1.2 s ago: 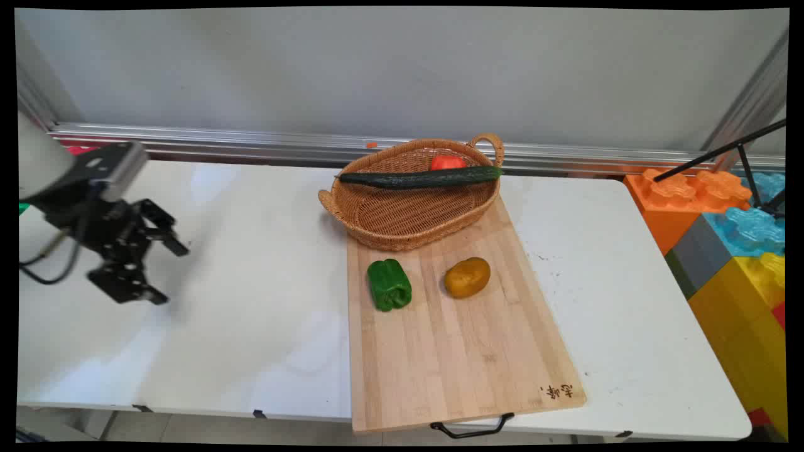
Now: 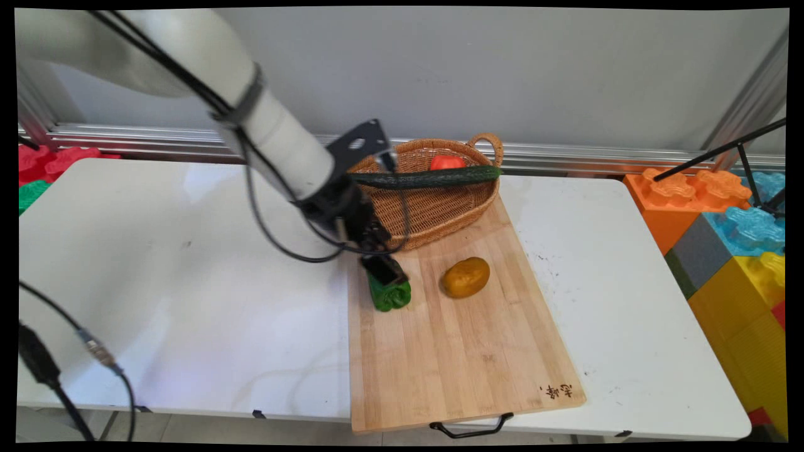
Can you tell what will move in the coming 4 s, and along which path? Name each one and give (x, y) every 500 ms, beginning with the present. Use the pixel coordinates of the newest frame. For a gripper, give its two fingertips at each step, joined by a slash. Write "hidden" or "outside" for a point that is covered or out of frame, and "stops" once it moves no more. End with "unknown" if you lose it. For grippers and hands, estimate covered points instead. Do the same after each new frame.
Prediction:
yellow-brown potato: (466, 277) (466, 277) (466, 277) (468, 277) (468, 245) (468, 211) (465, 183) (445, 197) (431, 207)
black robot gripper: (401, 281)/(387, 241) (450, 290)/(432, 251) (473, 296)/(455, 260) (481, 297)/(464, 265) (482, 264)/(465, 233) (483, 229)/(466, 198) (481, 198)/(464, 168) (465, 198)/(449, 168) (452, 198)/(437, 168)

